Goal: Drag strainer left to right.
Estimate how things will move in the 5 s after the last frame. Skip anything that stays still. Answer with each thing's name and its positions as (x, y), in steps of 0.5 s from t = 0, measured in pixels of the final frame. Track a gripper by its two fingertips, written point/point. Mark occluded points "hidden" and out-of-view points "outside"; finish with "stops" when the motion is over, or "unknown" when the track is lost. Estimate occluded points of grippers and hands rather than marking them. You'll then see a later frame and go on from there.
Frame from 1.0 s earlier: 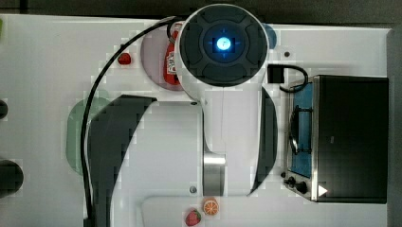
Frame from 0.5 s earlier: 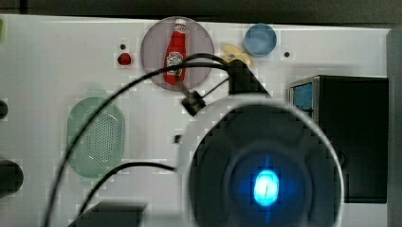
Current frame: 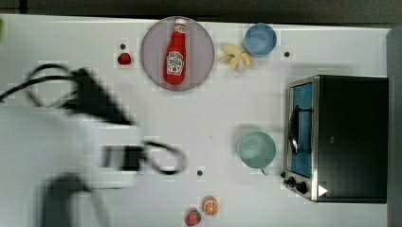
green oval strainer: (95, 136) (95, 136) (95, 136) (95, 136) (95, 137) (99, 136) (111, 135) (133, 133) (162, 130) (191, 130) (209, 133)
gripper: (130, 157)/(98, 119) (52, 163)/(35, 127) (72, 159)/(68, 129) (87, 151)/(87, 124) (105, 154)/(106, 129) (104, 147)/(105, 122) (128, 149)/(131, 125) (151, 146)/(153, 121) (180, 141)/(179, 116) (210, 142)/(210, 117) (228, 144)/(226, 119)

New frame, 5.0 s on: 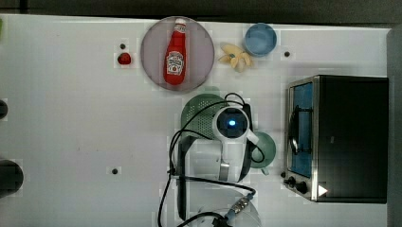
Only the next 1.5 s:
gripper: (226, 144)/(225, 119) (229, 147)/(226, 121) (205, 144)/(192, 117) (204, 147)/(176, 117)

